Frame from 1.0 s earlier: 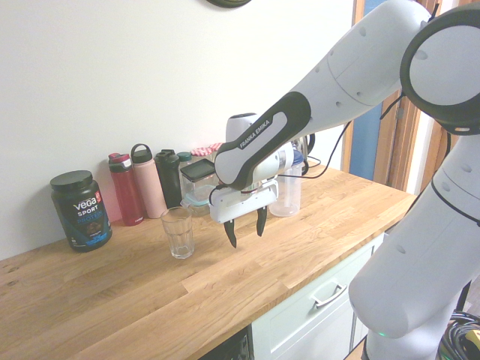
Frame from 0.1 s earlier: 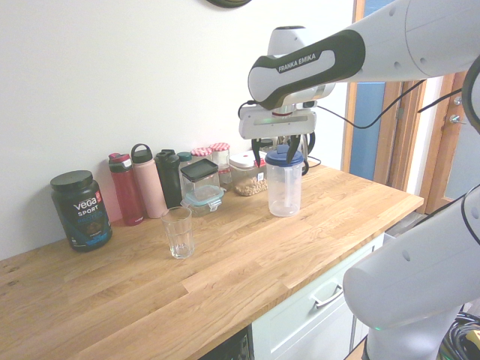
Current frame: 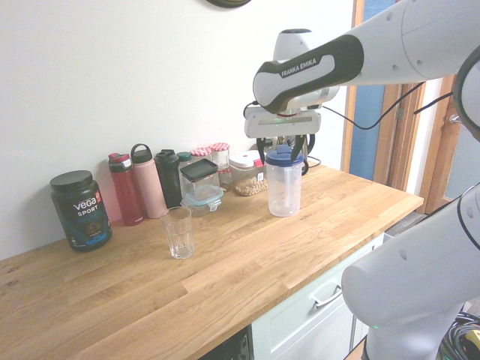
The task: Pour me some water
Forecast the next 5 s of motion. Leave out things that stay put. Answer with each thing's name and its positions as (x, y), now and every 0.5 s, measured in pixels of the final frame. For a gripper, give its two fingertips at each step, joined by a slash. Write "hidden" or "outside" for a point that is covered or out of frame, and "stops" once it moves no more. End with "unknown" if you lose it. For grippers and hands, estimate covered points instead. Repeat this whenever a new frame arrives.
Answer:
clear plastic pitcher with blue lid: (284, 182) (284, 182) (284, 182) (283, 181) (282, 180) (283, 180) (283, 176) (270, 184) (238, 193) (224, 196) (219, 198)
robot gripper: (263, 164)/(292, 161) (272, 183)/(298, 180) (272, 187)/(298, 184) (276, 187)/(293, 185) (280, 186)/(291, 185) (283, 185)/(291, 183) (289, 176)/(295, 174) (281, 178)/(287, 176) (253, 184)/(258, 180) (236, 184)/(240, 180) (227, 183)/(230, 179)

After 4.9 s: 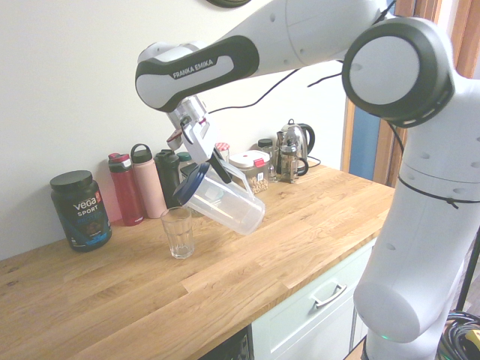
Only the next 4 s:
clear plastic pitcher with blue lid: (220, 198) (217, 198) (214, 197) (211, 192) (210, 179) (237, 173) (264, 166) (271, 183) (272, 187)
robot gripper: (228, 183)/(231, 178) (223, 184)/(226, 180) (219, 184)/(223, 179) (217, 179)/(221, 174) (218, 167)/(223, 162) (244, 167)/(249, 164) (270, 167)/(275, 166) (278, 186)/(283, 184) (278, 191)/(283, 190)

